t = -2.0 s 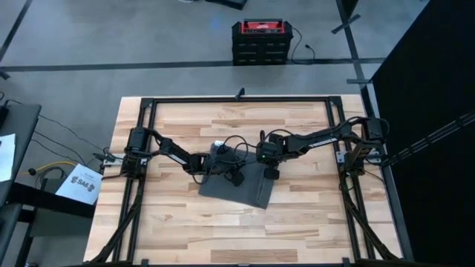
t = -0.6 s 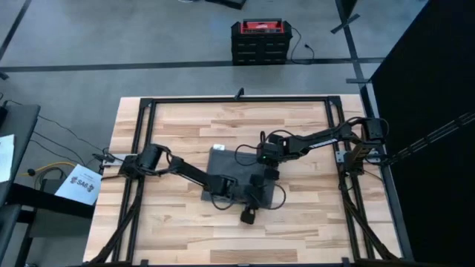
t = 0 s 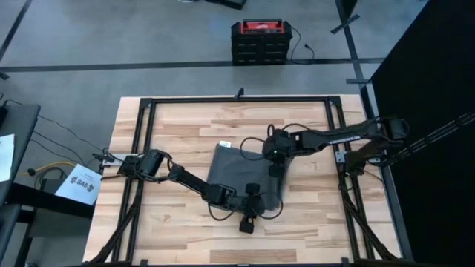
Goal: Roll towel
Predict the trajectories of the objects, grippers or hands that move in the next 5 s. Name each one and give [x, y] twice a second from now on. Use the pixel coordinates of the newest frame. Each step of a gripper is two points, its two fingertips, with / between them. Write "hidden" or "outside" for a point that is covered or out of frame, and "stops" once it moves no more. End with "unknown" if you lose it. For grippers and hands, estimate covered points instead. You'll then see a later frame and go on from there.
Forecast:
left gripper: [265, 203]/[266, 201] [266, 203]/[266, 201] [270, 191]/[270, 189] [272, 187]/[272, 185] stops
right gripper: [263, 156]/[264, 159] [281, 166]/[281, 169] [294, 187]/[292, 191] [292, 192]/[290, 198] [289, 194]/[286, 201] [291, 195]/[287, 203] [292, 197]/[288, 205] [287, 194]/[284, 201] [280, 189]/[278, 196] [275, 184]/[273, 189] [272, 182]/[272, 185]

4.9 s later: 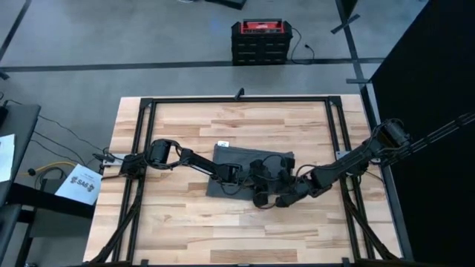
dark gray towel: [249, 174] [250, 175] [250, 175] [247, 175] [243, 174] [242, 175] [242, 177] [242, 178] [240, 177] stops
left gripper: [272, 185]/[272, 182] [272, 185]/[272, 182] [272, 185]/[272, 182] [270, 189]/[270, 186] [263, 199]/[263, 194] [260, 197]/[260, 191] [255, 194]/[254, 189] [251, 193]/[249, 190] stops
right gripper: [270, 180]/[269, 183] [281, 187]/[280, 190] [284, 192]/[282, 195] [278, 190]/[277, 193] [267, 190]/[267, 193] [263, 192]/[263, 195] [261, 197]/[261, 200] [259, 197]/[260, 200] [253, 196]/[254, 199] [253, 201]/[254, 204] [254, 208]/[255, 211]

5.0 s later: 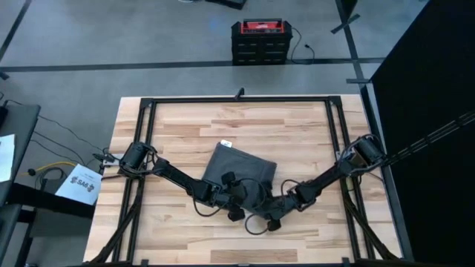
dark gray towel: [237, 177] [237, 178] [234, 181] [233, 181] stops
left gripper: [247, 193]/[246, 190] [247, 193]/[246, 190] [247, 193]/[246, 190] [247, 193]/[246, 190] [247, 193]/[246, 190] [247, 193]/[246, 190] [248, 195]/[247, 191] [251, 197]/[250, 193] [258, 200]/[256, 195] stops
right gripper: [254, 208]/[255, 211] [256, 208]/[258, 211] [263, 201]/[263, 204] [261, 199]/[262, 203] [255, 198]/[256, 202] [260, 195]/[260, 198] [258, 194]/[259, 197] [255, 194]/[256, 197] [255, 194]/[256, 197] [260, 191]/[260, 194] [264, 187]/[264, 190]

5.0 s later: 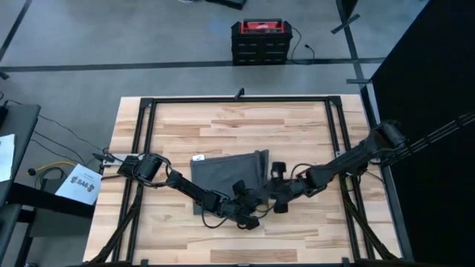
right gripper: [264, 187]/[264, 190] [264, 186]/[264, 189] [264, 185]/[264, 188] [263, 187]/[264, 190] [261, 190]/[262, 193] [257, 190]/[258, 193] [255, 189]/[256, 192] [255, 188]/[256, 191] [265, 171]/[266, 176] [260, 171]/[261, 176] [259, 171]/[260, 176]

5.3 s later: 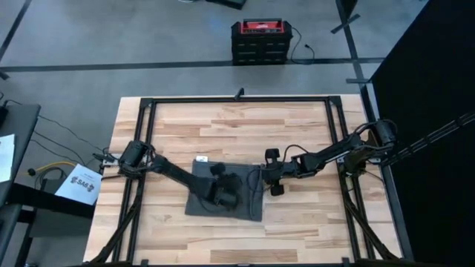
dark gray towel: [225, 191] [228, 191] [230, 191] [234, 190] [237, 188] [241, 186] [241, 184] [237, 179] stops
left gripper: [242, 182]/[240, 178] [252, 178]/[251, 174] [262, 174]/[261, 170] [266, 171]/[265, 168] [268, 169]/[268, 166] [271, 167]/[270, 164] [271, 165]/[270, 162] [270, 165]/[269, 162] [257, 159]/[256, 156] [264, 183]/[263, 180] [268, 192]/[268, 189]

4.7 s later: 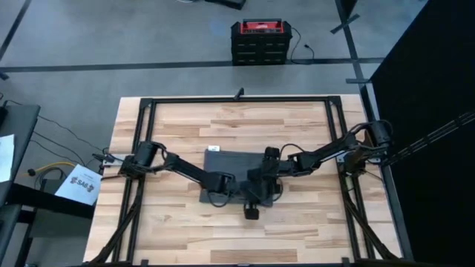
left gripper: [266, 192]/[266, 189] [268, 192]/[268, 189] [266, 193]/[266, 190] [265, 192]/[265, 189] [264, 191]/[264, 189] [263, 191]/[263, 188] [263, 190]/[263, 187] [264, 191]/[264, 188] [266, 191]/[266, 188] [261, 191]/[261, 188] [254, 192]/[253, 189]
right gripper: [257, 171]/[257, 174] [258, 169]/[258, 172] [257, 168]/[257, 171] [260, 160]/[260, 163] [264, 153]/[264, 156] [268, 151]/[267, 154] [271, 151]/[270, 154] [278, 168]/[278, 171] [272, 193]/[272, 197] [269, 196]/[269, 201] [267, 194]/[267, 199]

